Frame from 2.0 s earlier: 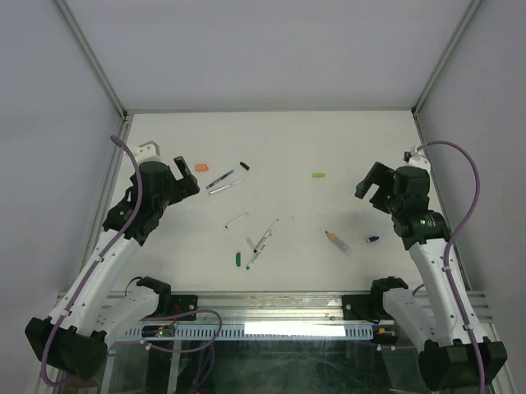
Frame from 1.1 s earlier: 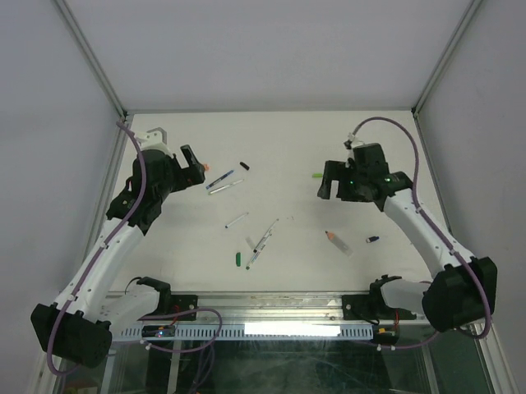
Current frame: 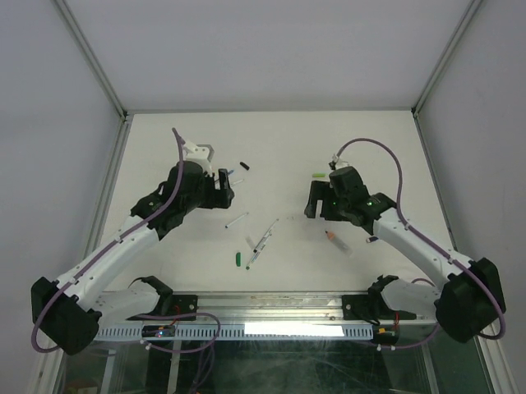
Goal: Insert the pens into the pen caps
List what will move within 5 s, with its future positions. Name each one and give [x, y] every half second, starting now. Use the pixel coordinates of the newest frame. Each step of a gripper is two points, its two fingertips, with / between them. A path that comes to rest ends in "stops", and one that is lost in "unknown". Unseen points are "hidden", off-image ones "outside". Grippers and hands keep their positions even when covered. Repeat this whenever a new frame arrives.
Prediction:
white pen with green end: [259, 252] [259, 252] [259, 252] [259, 252] [259, 252] [260, 252] [271, 252] [282, 251] [289, 247] stops
robot's left gripper: [210, 192]/[233, 194] [246, 232]/[261, 238] [246, 251]/[259, 256] [247, 257]/[258, 263] [250, 256]/[259, 261] [255, 256]/[258, 258] [260, 259]/[263, 261] [279, 256]/[282, 258] [286, 253]/[289, 255] [288, 252]/[291, 254] [287, 253]/[293, 256]
robot's right gripper: [307, 211]/[330, 213] [311, 208]/[335, 212] [310, 208]/[333, 213] [310, 208]/[333, 212] [310, 209]/[333, 213] [311, 209]/[334, 214] [313, 210]/[334, 217] [302, 230]/[316, 241] [293, 238]/[301, 246] [289, 238]/[293, 243] [292, 241]/[292, 241]

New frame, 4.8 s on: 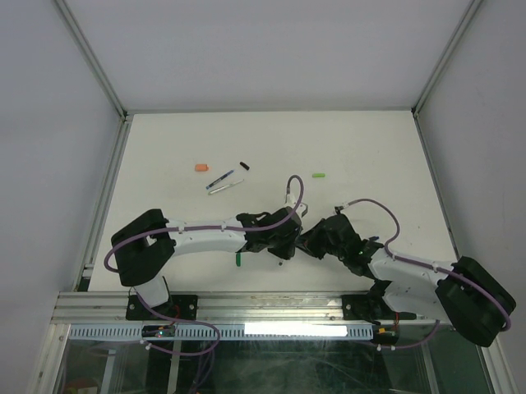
white pen with green end: [292, 245] [293, 243] [293, 242] [293, 242] [294, 241] [298, 235] [301, 228] [303, 222] [301, 218] [288, 215] [278, 213]
robot's left gripper: [288, 251]/[293, 254] [284, 255]/[291, 258] [287, 258]/[290, 259] [287, 257]/[290, 258] [287, 256]/[290, 257] [293, 250]/[295, 251] [295, 245]/[298, 245] [295, 244]/[298, 245] [277, 226]/[285, 228] [259, 215]/[272, 216] [261, 206]/[275, 205]
robot's right gripper: [292, 242]/[292, 242] [295, 239]/[295, 239] [298, 237]/[298, 237] [297, 236]/[298, 237] [295, 233]/[300, 238] [293, 233]/[299, 239] [291, 234]/[294, 237] [292, 234]/[293, 235] [295, 221]/[296, 221] [279, 221]/[281, 220] [271, 223]/[272, 223]

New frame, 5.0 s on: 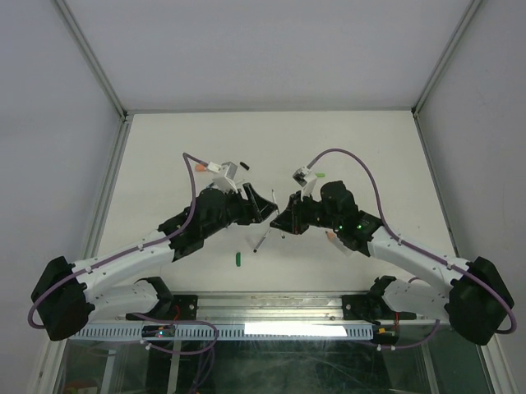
white pen with green end: [278, 213] [277, 213] [276, 213] [276, 213] [275, 213] [275, 213] [275, 213] [284, 209] [292, 210] [294, 212] [295, 213]
robot's left gripper: [261, 206]/[276, 205] [275, 203]/[278, 203] [275, 204]/[277, 203] [274, 204]/[276, 203] [274, 203]/[275, 203] [273, 203]/[274, 203] [273, 203]/[274, 202] [254, 207]/[265, 204] [234, 237]/[248, 236] [229, 252]/[244, 253] [230, 254]/[244, 255]
robot's right gripper: [271, 223]/[272, 223] [270, 223]/[271, 223] [268, 223]/[272, 220] [269, 219]/[272, 217] [268, 219]/[272, 217] [268, 220]/[272, 218] [270, 219]/[271, 219] [281, 216]/[282, 216] [287, 215]/[289, 215] [291, 217]/[292, 217] [291, 217]/[292, 217]

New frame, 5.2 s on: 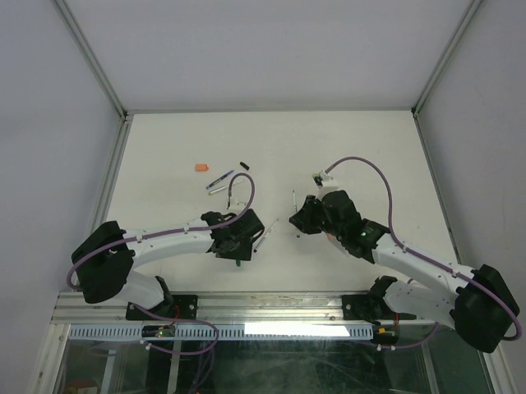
dark green pen cap: [238, 259] hidden hidden [234, 253] [236, 250] [237, 249] [238, 249] [238, 249] [238, 249] [236, 249] hidden
robot's left gripper: [230, 256]/[245, 257] [227, 262]/[240, 263] [223, 262]/[237, 264] [215, 259]/[228, 260] [216, 254]/[229, 254] [220, 248]/[232, 248] [226, 238]/[239, 237] [230, 243]/[242, 242] [231, 248]/[244, 248] [227, 252]/[239, 252] [222, 253]/[233, 253]

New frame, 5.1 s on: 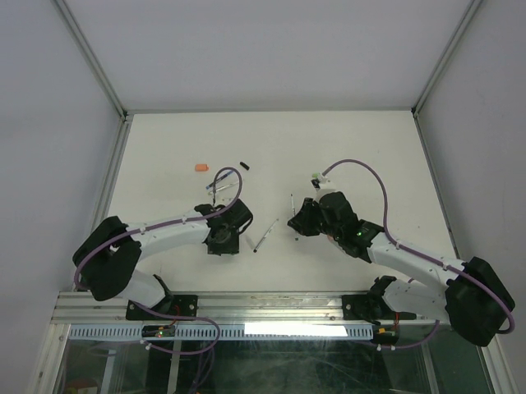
white pen with green end: [294, 217] [294, 217] [294, 217] [294, 217] [294, 217] [294, 217] [296, 217] [297, 216] [297, 215] [287, 223] [269, 241]
robot's left gripper: [220, 252]/[231, 252] [214, 249]/[226, 248] [215, 241]/[226, 241] [217, 235]/[228, 234] [225, 228]/[237, 227] [227, 233]/[239, 233] [231, 237]/[242, 238] [235, 236]/[241, 237] [236, 235]/[240, 236] [231, 235]/[235, 236] [235, 229]/[238, 229]
robot's right gripper: [289, 222]/[291, 222] [289, 222]/[291, 222] [289, 222]/[291, 222] [290, 222]/[291, 222] [290, 222]/[291, 222] [290, 222]/[291, 222] [292, 222]/[294, 222] [293, 221]/[294, 221] [293, 220]/[294, 220] [287, 229]/[288, 229] [262, 250]/[263, 250]

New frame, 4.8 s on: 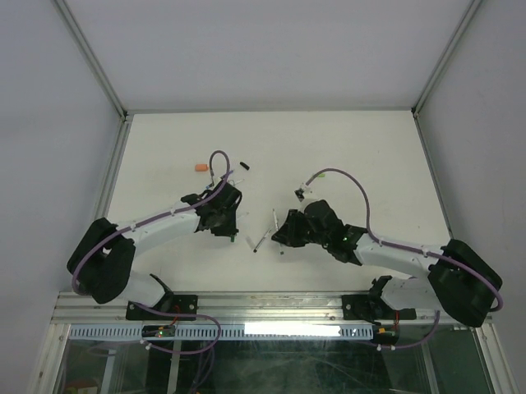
white pen with green end: [278, 231] [259, 252] [252, 255] [250, 254] [249, 253] [249, 253] [249, 252] [250, 252] [251, 250] [250, 246] [250, 244]
dark green pen cap: [233, 236] [238, 231] [241, 229] [241, 228] [241, 227] [241, 226] [242, 225] stops
robot's left gripper: [231, 233]/[235, 233] [238, 229]/[241, 228] [240, 226]/[244, 225] stops
robot's right gripper: [273, 238]/[274, 238] [253, 259]/[254, 259] [246, 262]/[247, 262] [245, 262]/[246, 262] [244, 262]/[245, 262] [243, 260]/[244, 260] [245, 260]/[246, 260] [245, 260]/[246, 260] [246, 256]/[247, 256] [245, 251]/[246, 251] [245, 250]/[246, 250]

